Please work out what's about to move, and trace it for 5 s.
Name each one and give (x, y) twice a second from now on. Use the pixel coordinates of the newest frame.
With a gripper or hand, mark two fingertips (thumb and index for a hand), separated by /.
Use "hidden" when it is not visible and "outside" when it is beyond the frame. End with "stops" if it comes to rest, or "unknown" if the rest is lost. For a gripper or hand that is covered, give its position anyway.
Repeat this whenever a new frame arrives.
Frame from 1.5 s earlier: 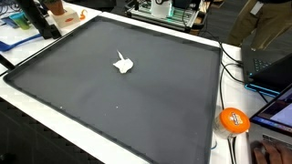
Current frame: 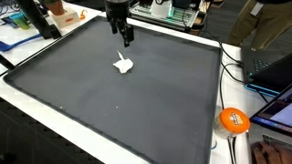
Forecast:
gripper: (114, 34)/(126, 46) (116, 43)/(121, 57) (120, 53)/(122, 66) (120, 59)/(122, 71) (120, 62)/(120, 66) (120, 63)/(120, 63) (113, 48)/(115, 57) (114, 27)/(124, 40) (113, 23)/(129, 33) (115, 27)/(128, 36) (115, 29)/(129, 38)

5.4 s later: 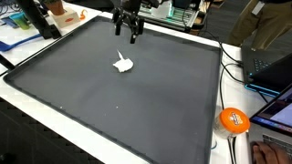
human hand: (255, 147)/(258, 142) (255, 149)/(266, 148) (255, 149)/(264, 148) (256, 148)/(263, 144) outside outside outside outside outside outside outside
gripper: (118, 36)/(132, 43) (118, 39)/(132, 46) (119, 40)/(133, 47) (117, 41)/(131, 48) (119, 43)/(133, 49) (125, 40)/(140, 46) (121, 27)/(137, 35) (116, 21)/(133, 30) (112, 17)/(128, 28) (109, 17)/(126, 30) (106, 18)/(121, 32)

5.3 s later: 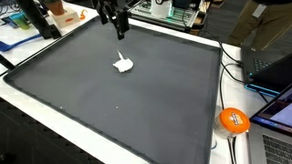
gripper: (104, 24)/(120, 38) (101, 35)/(119, 45) (97, 44)/(116, 52) (94, 47)/(114, 55) (94, 47)/(114, 55) (100, 45)/(119, 53) (106, 42)/(124, 49) (111, 44)/(129, 52) (112, 55)/(129, 65) (109, 63)/(125, 73) (111, 67)/(126, 76)

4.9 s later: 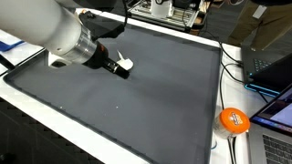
gripper: (110, 66)/(126, 76) (111, 67)/(126, 76) (111, 60)/(127, 69) (110, 56)/(127, 66) (111, 57)/(127, 66) (113, 55)/(129, 64) (113, 55)/(129, 63) (111, 54)/(127, 63) (98, 49)/(116, 59) (92, 42)/(110, 52) (91, 40)/(109, 51)

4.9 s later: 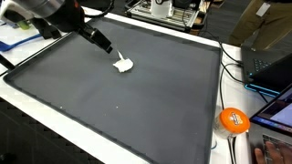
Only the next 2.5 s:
human hand: (257, 149)/(268, 142) (251, 151)/(258, 145) (248, 152)/(260, 152) (249, 151)/(263, 144) (252, 149)/(263, 143) (254, 148)/(263, 143)
gripper: (91, 40)/(109, 51) (85, 38)/(102, 49) (73, 33)/(87, 38) (66, 26)/(76, 27) (54, 26)/(63, 26) unknown

